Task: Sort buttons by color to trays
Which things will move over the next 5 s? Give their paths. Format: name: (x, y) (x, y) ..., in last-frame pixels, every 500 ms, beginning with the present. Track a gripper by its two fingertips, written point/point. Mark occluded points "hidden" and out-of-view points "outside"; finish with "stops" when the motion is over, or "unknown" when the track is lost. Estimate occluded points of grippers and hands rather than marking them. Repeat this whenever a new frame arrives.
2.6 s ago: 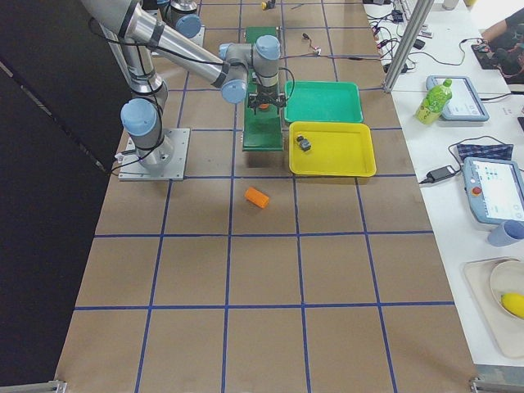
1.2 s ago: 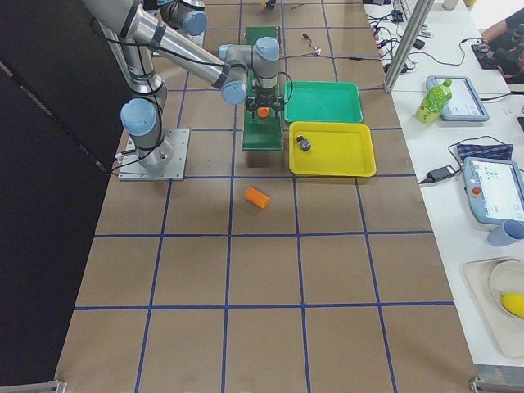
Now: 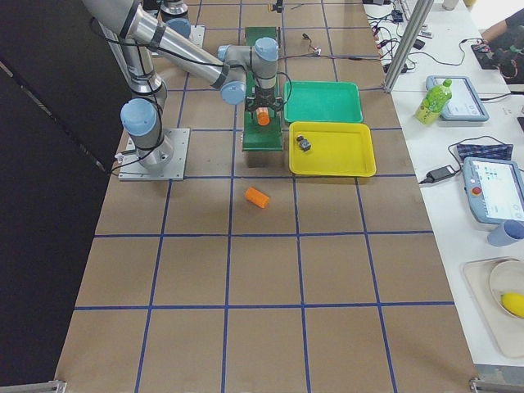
orange cylinder with white print: (263, 115) (265, 118) (266, 120) (267, 123) (267, 127) (267, 130) (267, 134) (268, 140) (271, 156) (273, 173) (276, 182)
green push button: hidden hidden (260, 99) (260, 102) (260, 105) (260, 108) (260, 111) (260, 113) (261, 115) (261, 118) (271, 114)
robot's left gripper: (278, 11)/(278, 15) (268, 35)/(268, 39) (262, 41)/(262, 46) (269, 30)/(268, 40) (272, 4)/(271, 14) outside stops
robot's right gripper: (253, 118)/(274, 118) (254, 117)/(275, 117) (261, 113)/(283, 112) (263, 110)/(285, 109) (263, 108)/(284, 112) (266, 106)/(281, 116) (267, 105)/(277, 119) (266, 105)/(272, 120) (266, 107)/(271, 122) (263, 117)/(265, 125) (272, 114)/(273, 119)

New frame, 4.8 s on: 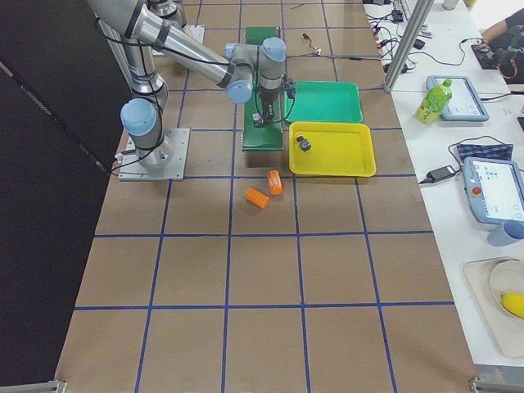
green push button: (261, 119) (284, 109) (299, 109) (313, 110) (321, 111) stops
green push button: hidden hidden hidden hidden (262, 96) (262, 99) (262, 102) (262, 106) (263, 109) (263, 110) (274, 108)
robot's right gripper: (265, 118)/(266, 123) (288, 109)/(289, 114) (317, 99)/(319, 105) (321, 97)/(324, 106) (314, 81)/(319, 97) (298, 76)/(302, 91) (270, 85)/(274, 100) (260, 95)/(263, 110) (263, 100)/(266, 115) (266, 107)/(267, 114) (272, 103)/(273, 110)

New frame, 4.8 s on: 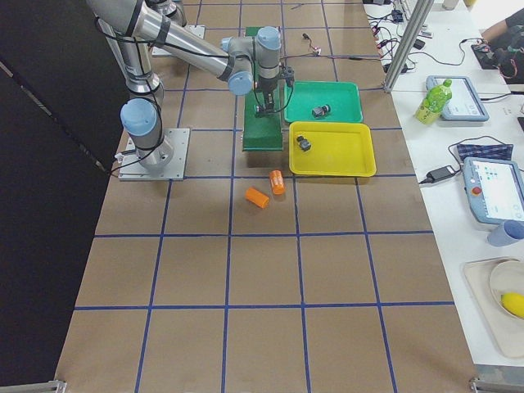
green push button: (263, 111) (287, 106) (310, 101) (314, 100) (318, 99) (318, 99) (318, 99) (318, 99) (318, 99) hidden hidden
yellow push button: hidden hidden (261, 92) (261, 95) (261, 98) (261, 101) (261, 104) (261, 107) (260, 111) (277, 118) (297, 126)
robot's right gripper: (267, 106)/(268, 113) (291, 97)/(292, 103) (314, 91)/(316, 99) (316, 85)/(320, 101) (302, 84)/(306, 100) (283, 88)/(286, 102) (266, 94)/(268, 109) (262, 99)/(265, 113) (262, 106)/(263, 114) (268, 104)/(269, 111) (294, 108)/(297, 114)

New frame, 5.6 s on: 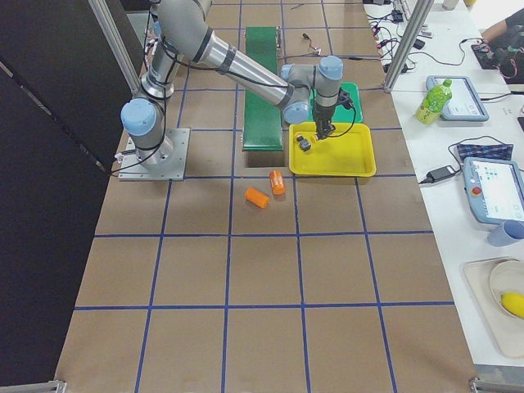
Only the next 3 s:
robot's right gripper: (319, 132)/(323, 138) (321, 136)/(326, 142) (315, 118)/(326, 132) (302, 87)/(311, 101) (283, 58)/(289, 72) (274, 46)/(276, 62) (274, 45)/(275, 61)

